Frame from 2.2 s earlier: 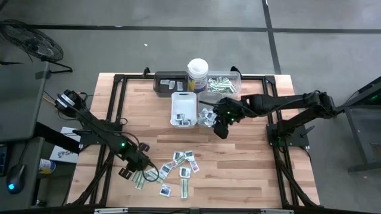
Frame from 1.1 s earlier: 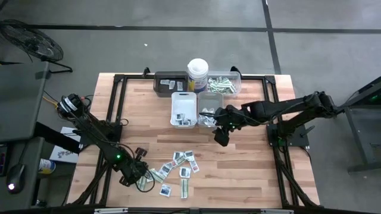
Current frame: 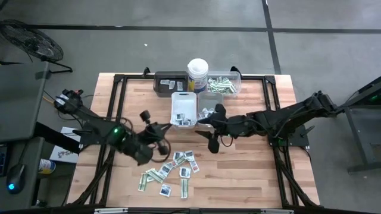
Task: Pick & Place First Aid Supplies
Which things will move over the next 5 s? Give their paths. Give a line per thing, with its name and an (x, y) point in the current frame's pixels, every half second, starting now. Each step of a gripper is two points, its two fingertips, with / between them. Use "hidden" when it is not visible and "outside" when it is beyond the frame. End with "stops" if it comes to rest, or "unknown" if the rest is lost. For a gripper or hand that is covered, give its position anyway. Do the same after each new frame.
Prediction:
green and white bandage strip: (176, 127) (190, 117) (191, 117) (190, 116) (199, 106) (213, 95) hidden hidden (226, 87) stops
robot's left gripper: (172, 123)/(172, 123) (184, 111)/(184, 111) (186, 112)/(186, 112) (186, 111)/(186, 112) (176, 100)/(180, 108) (152, 95)/(156, 102) (152, 108)/(155, 115) (154, 120)/(154, 128) (153, 122)/(153, 130) (153, 126)/(152, 133) (153, 132)/(152, 140)
robot's right gripper: (196, 131)/(198, 122) (193, 127)/(195, 118) (192, 120)/(192, 118) (193, 120)/(193, 120) (198, 111)/(198, 111) (224, 97)/(224, 97) (230, 84)/(230, 84) (224, 84)/(224, 84) (225, 84)/(225, 84) (226, 82)/(229, 79) (230, 77)/(235, 73)

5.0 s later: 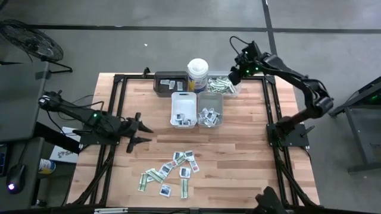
green and white bandage strip: (143, 182) (143, 182) (143, 182) (143, 182) (143, 182) (143, 182) (144, 182) (143, 179) (149, 168) (169, 132) (189, 116)
robot's left gripper: (153, 132)/(152, 140) (142, 158)/(138, 163) (142, 163)/(139, 169) (143, 169)/(140, 176) (145, 171)/(143, 178) (142, 170)/(141, 177) (142, 170)/(141, 174) (140, 174)/(140, 175) (143, 168)/(143, 168) (166, 127)/(166, 127) (183, 110)/(183, 110)
robot's right gripper: (230, 77)/(235, 73) (233, 80)/(237, 76) (231, 89)/(234, 83) (230, 99)/(232, 93) (230, 108)/(232, 101) (230, 117)/(231, 110) (231, 123)/(232, 116) (232, 127)/(232, 120) (229, 126)/(230, 119) (212, 125)/(213, 117) (195, 121)/(196, 113)

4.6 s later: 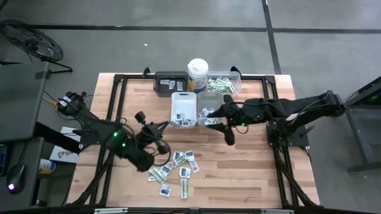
green and white bandage strip: (174, 124) (192, 114) (196, 112) (196, 112) (196, 109) (218, 94) hidden hidden (224, 87) stops
robot's left gripper: (168, 122)/(168, 122) (186, 108)/(186, 108) (189, 107)/(189, 107) (189, 108)/(189, 108) (181, 98)/(185, 106) (156, 93)/(159, 100) (146, 94)/(150, 101) (148, 107)/(150, 114) (150, 115)/(151, 121) (150, 117)/(151, 123) (150, 118)/(151, 125)
robot's right gripper: (208, 126)/(208, 117) (193, 121)/(195, 112) (194, 116)/(195, 112) (195, 113)/(195, 113) (196, 111)/(196, 111) (220, 96)/(220, 96) (228, 88)/(228, 88) (226, 86)/(226, 86) (224, 87)/(224, 87) (225, 86)/(226, 85) (230, 75)/(234, 72)

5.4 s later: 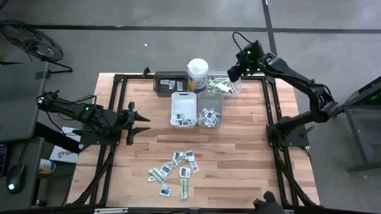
robot's left gripper: (151, 121)/(151, 128) (154, 137)/(153, 143) (149, 156)/(148, 163) (146, 165)/(148, 169) (146, 169)/(150, 172) (147, 169)/(151, 172) (148, 169)/(152, 172) (151, 171)/(155, 174) (151, 172)/(152, 173) (152, 173)/(154, 175) (149, 175)/(152, 180)
robot's right gripper: (229, 72)/(233, 69) (220, 86)/(222, 82) (214, 106)/(215, 101) (214, 114)/(214, 108) (214, 113)/(214, 108) (214, 114)/(214, 108) (214, 114)/(214, 108) (214, 118)/(215, 112) stops

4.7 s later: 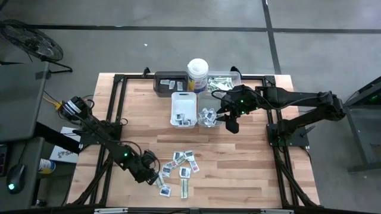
square white and blue wipe packet: (156, 178) (156, 178) (155, 178) (154, 177) (149, 173) (153, 156) (165, 136) (177, 117) (179, 118) (178, 118) hidden
robot's left gripper: (151, 174)/(154, 177) (149, 176)/(151, 180) (150, 179)/(151, 180) (151, 179)/(151, 179) (146, 174)/(146, 174) (147, 160)/(147, 160) (162, 128)/(162, 128) (173, 116)/(173, 116) (176, 117)/(176, 117) (175, 115)/(175, 117) (161, 107)/(164, 115)
robot's right gripper: (216, 120)/(217, 114) (216, 120)/(217, 114) (217, 119)/(217, 113) (217, 119)/(218, 113) (217, 119)/(218, 113) (215, 118)/(216, 112) (197, 120)/(198, 114) (180, 121)/(180, 114) (177, 121)/(177, 117) (178, 118)/(178, 118) (205, 109)/(205, 109)

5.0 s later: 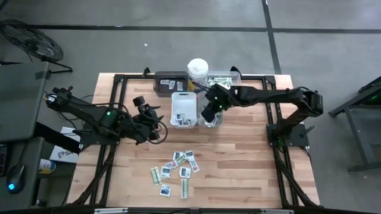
green and white bandage strip: (156, 176) (156, 176) (156, 176) (156, 176) (156, 176) (156, 176) (156, 176) hidden hidden (176, 151) (185, 141)
robot's left gripper: (161, 107)/(164, 115) (161, 110)/(164, 119) (163, 119)/(165, 128) (168, 143)/(166, 151) (157, 161)/(155, 168) (155, 164)/(156, 171) (152, 166)/(154, 173) (152, 167)/(154, 173) (154, 172)/(154, 172) (164, 160)/(164, 160) (178, 136)/(178, 136)
robot's right gripper: (205, 109)/(205, 109) (209, 113)/(209, 112) (207, 114)/(210, 111) (212, 117)/(214, 113) (218, 121)/(221, 116) (219, 124)/(221, 119) (219, 126)/(221, 120) (220, 126)/(222, 121) (221, 130)/(223, 124) (214, 134)/(215, 128) (205, 133)/(205, 127)

